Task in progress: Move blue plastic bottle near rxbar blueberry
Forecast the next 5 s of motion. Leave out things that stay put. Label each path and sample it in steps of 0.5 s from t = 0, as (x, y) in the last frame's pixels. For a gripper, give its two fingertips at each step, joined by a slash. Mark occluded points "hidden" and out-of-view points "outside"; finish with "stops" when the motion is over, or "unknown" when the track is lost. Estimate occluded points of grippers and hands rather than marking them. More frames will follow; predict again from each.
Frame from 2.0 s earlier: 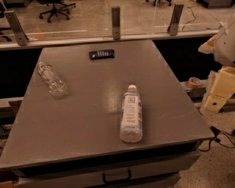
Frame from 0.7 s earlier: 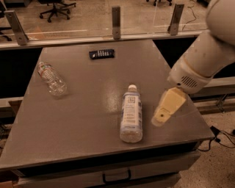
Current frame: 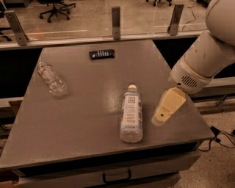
blue-labeled plastic bottle: (131, 115) (131, 115) (131, 115) (131, 115) (131, 115) (131, 115) (132, 115) (132, 115) (132, 115) (132, 109) (131, 91)
robot gripper: (155, 123)/(176, 77) (146, 120)/(174, 83) (134, 113)/(171, 90) (122, 103)/(166, 96) (110, 96)/(159, 100) (106, 104)/(156, 103) (116, 111)/(151, 107) (118, 109)/(145, 106) (119, 109)/(142, 106) (119, 103)/(142, 101) (119, 86)/(141, 83)

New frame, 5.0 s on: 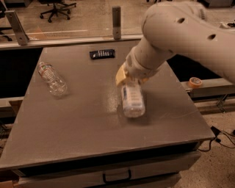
blue-labeled plastic bottle: (131, 91) (131, 78) (132, 70) (130, 62) (122, 51) (116, 45) (116, 46) (118, 49) (120, 53) stops
robot gripper: (119, 86)/(141, 83) (119, 72)/(141, 70) (120, 62)/(142, 61) (119, 54)/(139, 54) (112, 44)/(130, 45) (108, 38)/(124, 39) (109, 40)/(125, 42) (111, 43)/(127, 45) (113, 47)/(129, 48) (112, 43)/(136, 49) (110, 39)/(144, 50)

